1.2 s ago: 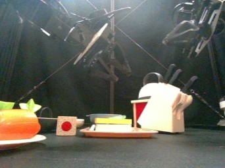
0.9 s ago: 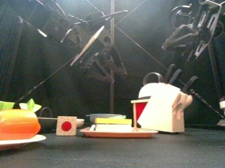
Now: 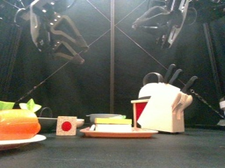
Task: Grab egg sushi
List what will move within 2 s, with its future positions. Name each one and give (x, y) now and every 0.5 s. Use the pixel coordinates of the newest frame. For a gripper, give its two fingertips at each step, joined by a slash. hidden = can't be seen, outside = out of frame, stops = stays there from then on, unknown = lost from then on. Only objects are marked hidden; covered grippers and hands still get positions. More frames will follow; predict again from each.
left gripper: (86, 50)/(82, 62) (25, 72)/(45, 87) (23, 77)/(42, 91) (23, 78)/(42, 92) (21, 80)/(41, 93)
right gripper: (134, 27)/(157, 42) (121, 46)/(141, 53) (115, 90)/(121, 88) (112, 109)/(119, 108) (114, 130)/(117, 126)

